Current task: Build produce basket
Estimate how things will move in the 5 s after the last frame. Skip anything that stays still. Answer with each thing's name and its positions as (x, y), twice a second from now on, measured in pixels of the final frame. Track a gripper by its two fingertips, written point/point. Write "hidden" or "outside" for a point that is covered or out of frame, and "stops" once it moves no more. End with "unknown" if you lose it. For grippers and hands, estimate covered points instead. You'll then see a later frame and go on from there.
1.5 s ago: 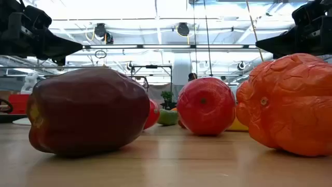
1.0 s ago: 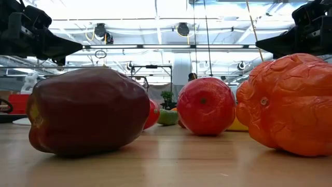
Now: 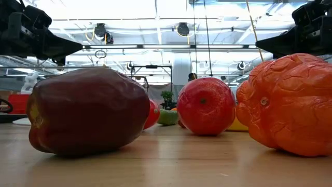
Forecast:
robot's left gripper: (82, 47)/(81, 47) (82, 47)/(81, 47) (82, 47)/(81, 47) (82, 47)/(81, 47) (82, 47)/(81, 46) (82, 45)/(81, 44) (77, 4)/(76, 3) outside outside outside outside
robot's right gripper: (256, 52)/(256, 52) (256, 52)/(256, 52) (256, 52)/(256, 52) (256, 52)/(256, 52) (256, 52)/(256, 52) (256, 52)/(256, 52) (256, 52)/(256, 52) (256, 51)/(256, 51) (256, 51)/(256, 51) (256, 50)/(256, 50) (256, 44)/(256, 44)

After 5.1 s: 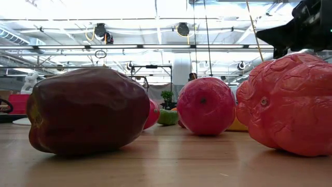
robot's left gripper: outside outside outside outside outside outside outside (45, 32)/outside outside outside outside
robot's right gripper: (256, 40)/(256, 40) (251, 4)/(251, 4) outside outside outside outside outside outside stops

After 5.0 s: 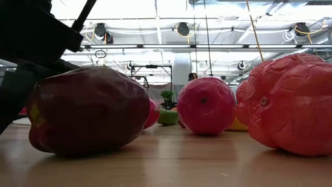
robot's left gripper: outside outside (39, 70)/outside outside outside outside outside outside outside outside outside

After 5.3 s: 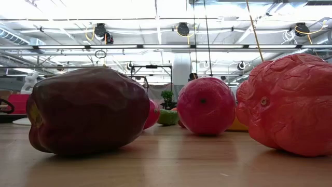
robot's left gripper: outside (122, 32)/(129, 30) (127, 69)/(133, 68) (132, 87)/(138, 87) (134, 94)/(141, 94) (134, 72)/(145, 69) (124, 34)/(131, 28) (118, 18)/(122, 11) (121, 10)/(122, 7) (122, 2)/(122, 1) (122, 1)/outside
robot's right gripper: outside outside outside outside outside outside outside (219, 11)/(219, 11) (227, 23)/(227, 23) (231, 37)/(233, 42) (227, 47)/(235, 55)

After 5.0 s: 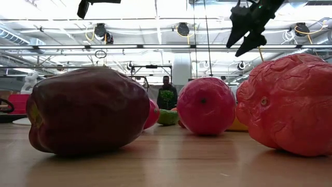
robot's left gripper: (122, 1)/outside outside outside (122, 5)/(123, 4) (123, 6)/(123, 4) (121, 11)/(122, 10) (121, 11)/(122, 10) (121, 11)/(122, 10) (121, 11)/(121, 10) (121, 12)/(121, 11) (119, 14)/(120, 13)
robot's right gripper: (227, 47)/(235, 55) (216, 75)/(224, 77) (210, 96)/(220, 98) (215, 103)/(224, 104) (215, 102)/(220, 104) (212, 93)/(216, 97) (207, 87)/(211, 87) (206, 101)/(207, 100) (215, 112)/(214, 109) (210, 93)/(214, 92) (227, 86)/(235, 86)

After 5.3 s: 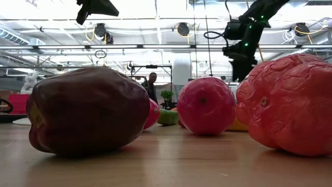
robot's left gripper: (119, 14)/(120, 13) (124, 22)/(126, 18) (126, 24)/(130, 16) (126, 23)/(131, 15) (127, 22)/(132, 13) (127, 22)/(132, 13) (127, 22)/(132, 13) (127, 22)/(132, 13) (127, 21)/(132, 13) (129, 14)/(133, 5) (129, 14)/(133, 5)
robot's right gripper: (234, 79)/(239, 79) (244, 78)/(241, 75) (252, 91)/(249, 87) (256, 108)/(253, 103) (259, 114)/(255, 111) (259, 114)/(257, 111) (249, 89)/(258, 86) (264, 91)/(280, 86) (262, 107)/(281, 101) (256, 115)/(273, 110) (255, 109)/(272, 105)

